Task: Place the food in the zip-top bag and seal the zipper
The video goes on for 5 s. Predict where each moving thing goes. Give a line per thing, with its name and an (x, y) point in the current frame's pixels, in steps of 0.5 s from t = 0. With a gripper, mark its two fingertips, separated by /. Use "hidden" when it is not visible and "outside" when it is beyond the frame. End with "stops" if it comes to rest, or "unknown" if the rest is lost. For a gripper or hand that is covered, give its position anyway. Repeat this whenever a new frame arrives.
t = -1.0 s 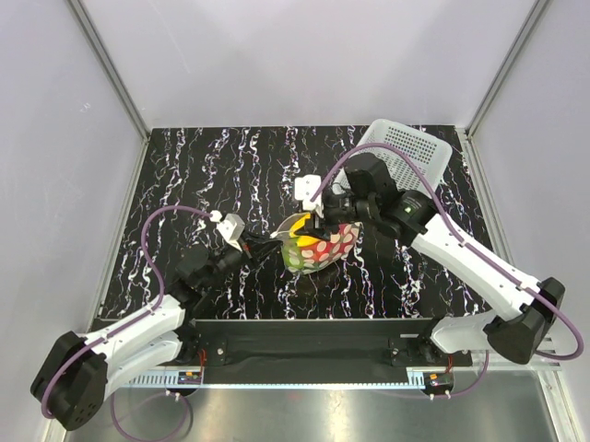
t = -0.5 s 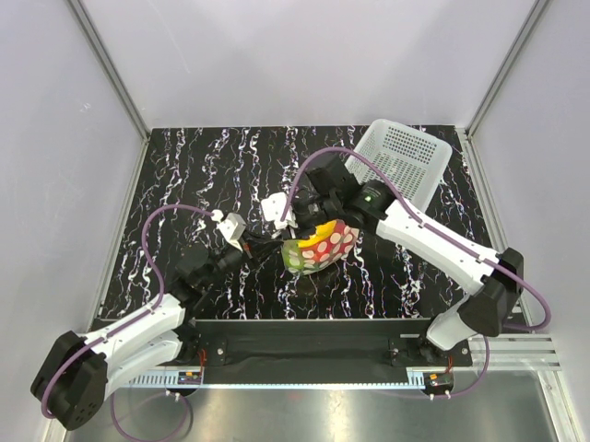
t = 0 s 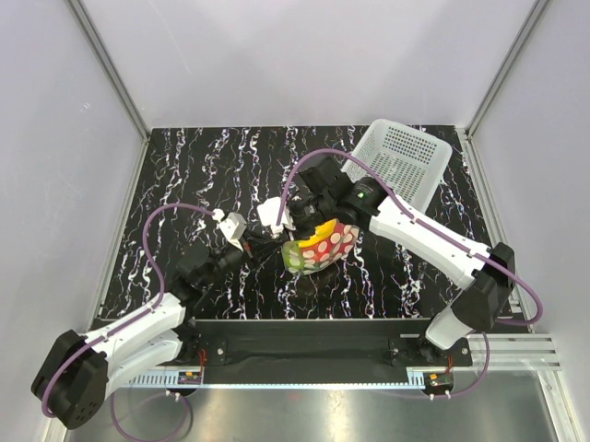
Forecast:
robot's right gripper: (276, 240)/(272, 228) (275, 237)/(274, 236) (276, 238)/(275, 236) (277, 238)/(277, 237) (277, 238)/(277, 237) (279, 239)/(278, 238) (280, 238)/(279, 237) (285, 237)/(284, 235) (290, 233)/(289, 232) stops

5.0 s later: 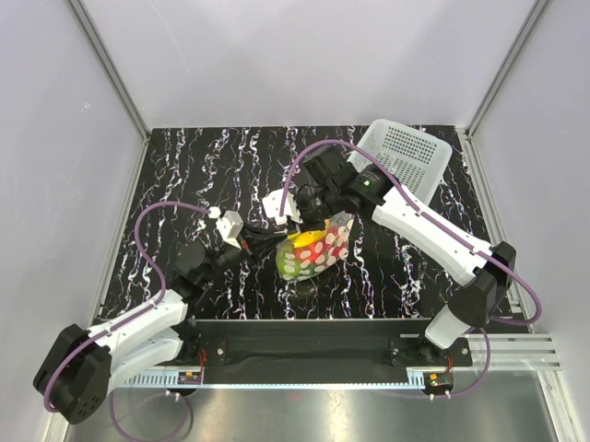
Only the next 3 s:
polka-dot zip-top bag with food: (313, 246) (311, 246) (299, 244) (286, 246) stops
robot's left gripper: (286, 233)/(286, 233) (279, 232)/(279, 232) (255, 222)/(255, 222) (239, 219)/(239, 219) (240, 218)/(241, 218) (224, 213)/(244, 216) (170, 218)/(205, 217)
robot's right gripper: (287, 231)/(286, 230) (288, 229)/(287, 227) (296, 223)/(296, 222) (322, 231)/(322, 230) (340, 259)/(347, 226) (333, 235)/(359, 217) (387, 226)/(414, 226)

